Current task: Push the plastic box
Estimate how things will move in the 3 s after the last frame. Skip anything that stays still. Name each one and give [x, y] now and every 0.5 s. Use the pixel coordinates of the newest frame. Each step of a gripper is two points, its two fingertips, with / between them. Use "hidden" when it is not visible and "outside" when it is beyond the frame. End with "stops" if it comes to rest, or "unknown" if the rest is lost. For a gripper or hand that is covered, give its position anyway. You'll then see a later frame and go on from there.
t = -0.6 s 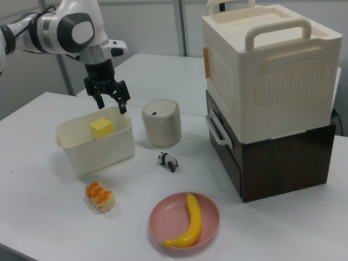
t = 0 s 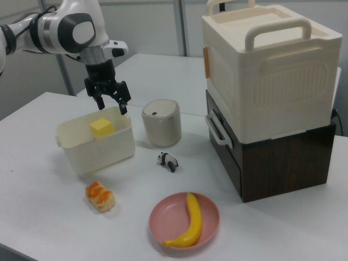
white plastic box: [96, 141] [96, 141] [96, 141] [95, 139] [92, 136] [91, 134] [90, 132]
yellow cube: [102, 129] [102, 129] [102, 129] [101, 128] [100, 125] [98, 123] [97, 121]
gripper: [124, 114]/[104, 109] [130, 118]/[105, 116] [132, 128]/[104, 134] [127, 136]/[103, 145] [121, 132]/[98, 142] [114, 127]/[91, 136] [122, 119]/[96, 125]

